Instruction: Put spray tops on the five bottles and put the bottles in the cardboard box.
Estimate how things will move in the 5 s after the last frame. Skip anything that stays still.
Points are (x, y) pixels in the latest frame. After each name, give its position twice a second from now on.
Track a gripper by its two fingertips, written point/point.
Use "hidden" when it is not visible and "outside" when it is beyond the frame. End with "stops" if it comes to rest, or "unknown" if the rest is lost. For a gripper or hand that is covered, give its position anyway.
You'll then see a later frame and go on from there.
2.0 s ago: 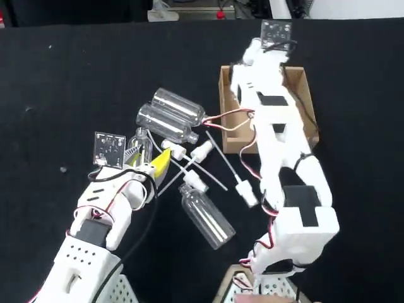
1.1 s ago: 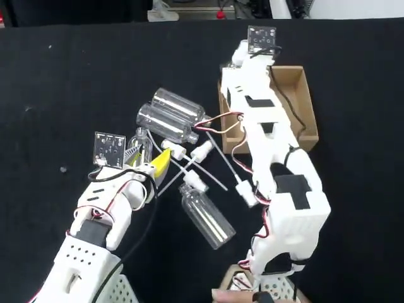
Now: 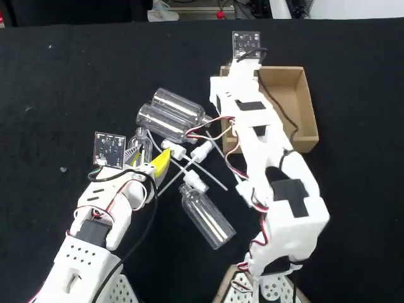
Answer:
clear plastic bottle: (207, 217) (207, 217) (207, 217) (206, 217) (204, 217) (204, 216) (211, 213) hidden (373, 220) (378, 210) (384, 201)
left gripper: (141, 145)/(170, 148) (141, 145)/(170, 148) (121, 142)/(149, 140) (97, 139)/(125, 131) (81, 138)/(108, 125) (80, 138)/(107, 125) (79, 137)/(107, 124) (80, 137)/(107, 124) (85, 136)/(113, 124) stops
right gripper: (224, 89)/(254, 87) (234, 89)/(266, 88) (234, 115)/(266, 112) (215, 164)/(246, 155) (187, 216)/(215, 200) (189, 216)/(212, 202) (223, 206)/(244, 196) (331, 186)/(355, 189) (361, 215)/(385, 215) (367, 205)/(390, 207) (372, 195)/(395, 199)

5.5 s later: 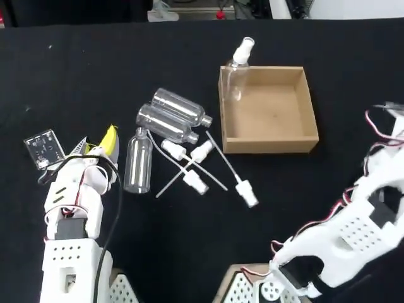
clear plastic bottle: (389, 192) (331, 167) (340, 170) (344, 177) (344, 183) (351, 189) (356, 193) stops
white spray top with curved tube: (182, 168) (182, 168) (182, 168) (182, 168) (182, 168) (182, 168) (182, 168) (182, 168) (181, 167) (174, 156) (163, 137)
white spray top with tube: (189, 160) (189, 160) (189, 160) (189, 160) (189, 160) (189, 160) (189, 160) (189, 160) (189, 159) (188, 154) (187, 147)
left gripper: (86, 136)/(114, 124) (96, 135)/(123, 128) (156, 168)/(180, 173) (172, 183)/(193, 193) (173, 190)/(190, 201) (171, 189)/(186, 194) (174, 188)/(198, 188) (174, 188)/(214, 181) (180, 188)/(211, 183) (178, 182)/(201, 180) (169, 171)/(185, 171)
right gripper: (377, 185)/(400, 191) (319, 159)/(344, 163) (329, 164)/(352, 172) (333, 171)/(355, 181) (332, 178)/(355, 187) (340, 183)/(362, 193) (345, 186)/(367, 197) stops

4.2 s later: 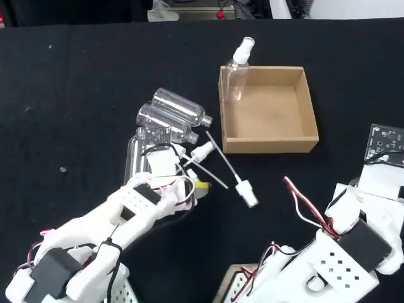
clear plastic bottle: (357, 193) (357, 193) (357, 193) (347, 189) (292, 172) (218, 169) (213, 175) (211, 178) (211, 178) (211, 179) (206, 183)
white spray top with curved tube: (180, 167) (169, 148) (154, 132) (109, 131) (44, 164) (51, 195) (54, 198) stops
white spray top with tube: (189, 159) (188, 151) (187, 145) stops
left gripper: (184, 188)/(210, 186) (174, 178)/(195, 176) (159, 170)/(174, 170) (111, 176)/(127, 176) (46, 191)/(77, 191) (48, 206)/(91, 220) (33, 211)/(56, 222) (48, 211)/(64, 219) (82, 206)/(100, 212) (47, 211)/(58, 219) (64, 211)/(76, 219)
right gripper: (346, 187)/(368, 198) (346, 187)/(368, 198) (346, 187)/(368, 198) (336, 183)/(359, 193) (280, 171)/(303, 172) (205, 175)/(228, 163) (201, 182)/(223, 170) (199, 185)/(221, 173) (199, 185)/(221, 173) (199, 186)/(221, 174) (194, 190)/(216, 177)

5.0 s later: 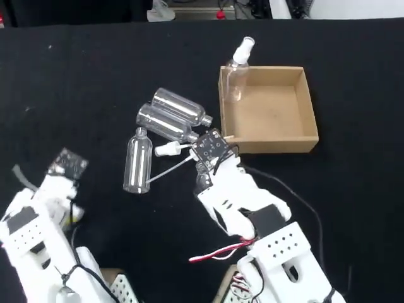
white spray top with curved tube: (54, 198) (54, 198) (56, 198) (57, 198) (57, 198) (56, 186) (56, 187) (56, 193) (57, 198) (57, 201) (58, 203)
left gripper: (64, 211)/(76, 219) (73, 193)/(88, 199) (67, 190)/(78, 215) (64, 190)/(75, 216) (64, 189)/(76, 213) (52, 172)/(60, 184) (37, 172)/(48, 186) (22, 177)/(39, 196) (8, 183)/(30, 206) (21, 183)/(44, 207) (41, 181)/(62, 206)

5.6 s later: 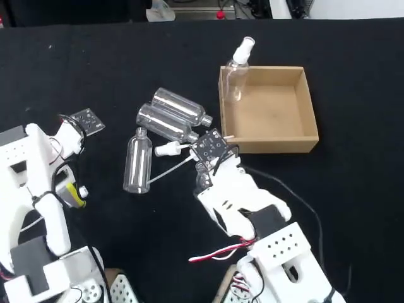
clear plastic bottle: (206, 183) (206, 183) (206, 183) (206, 183) (206, 183) (206, 183) (206, 183) (206, 183) (187, 187) (160, 185) (167, 175)
white spray top with curved tube: (58, 206) (57, 207) (51, 205) (25, 207) (20, 219) (31, 228) (33, 233) (30, 235) (18, 222) (46, 184) (121, 128)
left gripper: (66, 180)/(85, 205) (70, 182)/(87, 203) (69, 180)/(82, 195) (31, 176)/(46, 183) (12, 192)/(40, 194) (19, 207)/(54, 208) (26, 210)/(60, 213) (31, 209)/(55, 214) (18, 195)/(34, 199) (35, 147)/(58, 157) (106, 101)/(132, 104)
right gripper: (194, 190)/(216, 177) (194, 190)/(216, 177) (194, 190)/(216, 177) (194, 190)/(216, 177) (194, 190)/(216, 177) (194, 190)/(216, 177) (194, 190)/(216, 177) (194, 190)/(216, 177) (176, 195)/(196, 180) (147, 191)/(168, 172) (152, 180)/(175, 163)

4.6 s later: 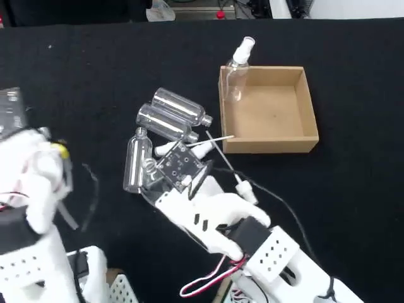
clear plastic bottle: (155, 184) (170, 172) stops
white spray top with curved tube: (54, 175) (138, 116) (142, 111) (146, 109) (146, 109) (152, 114) (161, 131) (165, 149) (166, 152) stops
left gripper: (41, 136)/(65, 148) (122, 92)/(148, 93) (127, 86)/(155, 86) (131, 83)/(158, 84) (131, 83)/(158, 85) (140, 90)/(165, 93) (149, 100)/(176, 106) (131, 106)/(163, 110) (110, 112)/(142, 112) (121, 119)/(152, 122) (117, 107)/(149, 109)
right gripper: (141, 189)/(162, 170) (155, 178)/(178, 162) stops

